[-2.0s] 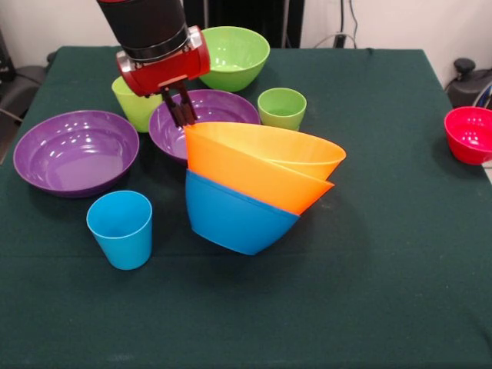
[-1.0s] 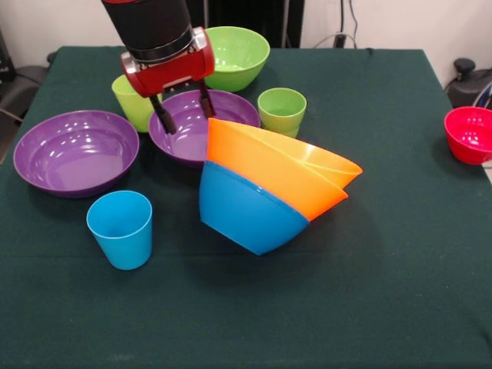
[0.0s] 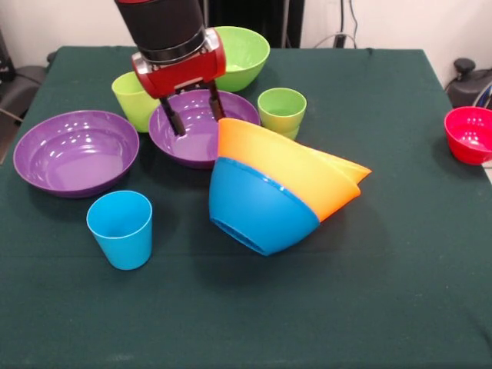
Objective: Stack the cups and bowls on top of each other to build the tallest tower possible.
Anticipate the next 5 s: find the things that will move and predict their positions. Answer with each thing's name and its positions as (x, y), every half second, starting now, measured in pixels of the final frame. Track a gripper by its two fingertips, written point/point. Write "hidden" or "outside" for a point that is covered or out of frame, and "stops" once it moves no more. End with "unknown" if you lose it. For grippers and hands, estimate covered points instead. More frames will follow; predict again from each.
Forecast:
blue bowl: (261, 206) (284, 239) (281, 271) (268, 286) stops
large orange bowl: (278, 175) (345, 204) (387, 223) stops
large orange bowl: (289, 168) (361, 189) (416, 202) (432, 202) stops
gripper: (219, 119)/(190, 130) (271, 132)/(239, 139) (369, 146)/(336, 150) (389, 146)/(355, 150) (349, 150)/(316, 152) (338, 154)/(306, 155) (362, 155)/(327, 157) (409, 174)/(369, 175) (435, 189)/(386, 190) (412, 202)/(364, 202) (364, 215)/(321, 213)

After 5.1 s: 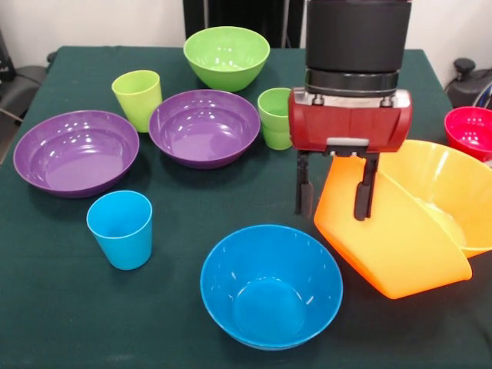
large orange bowl: (390, 225) (390, 225) (390, 225) (391, 225) (390, 225) (388, 224) (387, 225) (375, 221) (376, 224) (374, 225) (359, 187)
large orange bowl: (432, 201) (432, 201) (432, 201) (433, 201) (432, 201) (432, 200) (433, 199) (425, 195) (424, 194) (422, 194) (404, 155)
gripper: (360, 217)/(317, 215) (351, 212)/(309, 210) (366, 185)/(324, 182) (393, 173)/(354, 171) (401, 174)/(364, 172) (382, 173)/(348, 170) (342, 186)/(312, 181) (311, 190)/(311, 190) (312, 191)/(312, 191) (311, 190)/(311, 190) (286, 154)/(286, 154)

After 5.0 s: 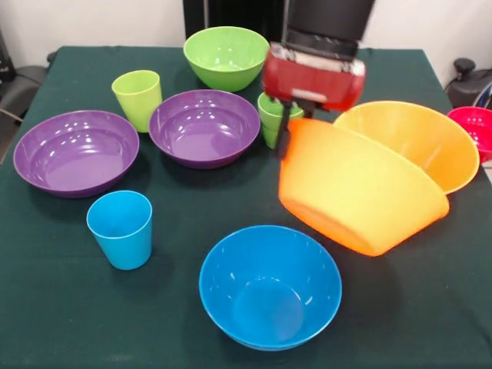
large orange bowl: (359, 187) (311, 126) (331, 101) (374, 111) (380, 151) (376, 197) (379, 235) (383, 247) (383, 232) (390, 188) (406, 151)
gripper: (286, 154)/(286, 154) (231, 90)/(231, 90) (239, 61)/(239, 61) (273, 85)/(273, 85) (284, 124)/(284, 124) (281, 172)/(281, 172) (277, 230)/(277, 230) (278, 253)/(278, 253) (268, 249)/(268, 249) (303, 193)/(303, 193) (348, 148)/(348, 148)

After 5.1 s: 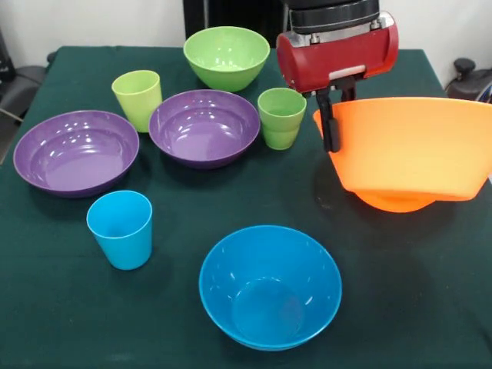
large orange bowl: (408, 148) (394, 150) (354, 134) (315, 107) (298, 122) (280, 147) (266, 175) (256, 197) (271, 205) (272, 212) (266, 255)
gripper: (347, 145)/(347, 145) (318, 142)/(318, 142) (282, 113)/(282, 113) (253, 83)/(253, 83) (235, 96)/(235, 96) (213, 122)/(213, 122) (188, 164)/(188, 164) (180, 196)/(180, 196) (198, 204)/(198, 204) (196, 204)/(196, 204) (218, 199)/(181, 207)

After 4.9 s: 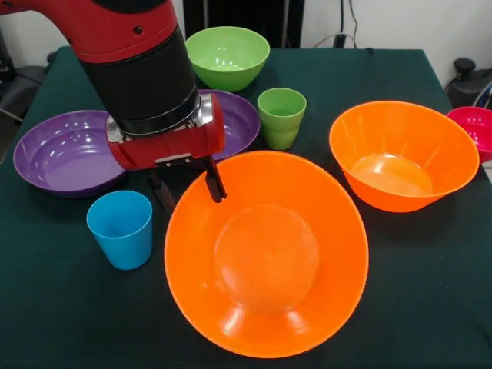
large orange bowl: (266, 254) (271, 264) stops
gripper: (217, 199)/(180, 207) (219, 199)/(182, 206) (219, 187)/(180, 195) (237, 101)/(194, 111) (308, 34)/(262, 44) (371, 56)/(330, 62) (367, 68)/(329, 71) (345, 83)/(307, 86) (316, 124)/(281, 128) (328, 137)/(296, 143) (364, 128)/(332, 139)

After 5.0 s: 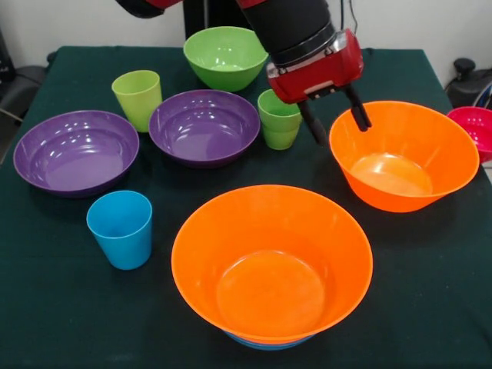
large orange bowl: (404, 155) (404, 155) (404, 155) (404, 155) (404, 155) (404, 155) (407, 152) (413, 149) (418, 155) stops
gripper: (369, 127)/(337, 138) (389, 128)/(358, 140) (387, 134)/(357, 146) (363, 146)/(333, 157) (348, 147)/(317, 158) (336, 157)/(306, 167) (340, 168)/(312, 177) (333, 169)/(306, 178) (333, 168)/(306, 177) (335, 146)/(307, 156) (351, 101)/(322, 112)

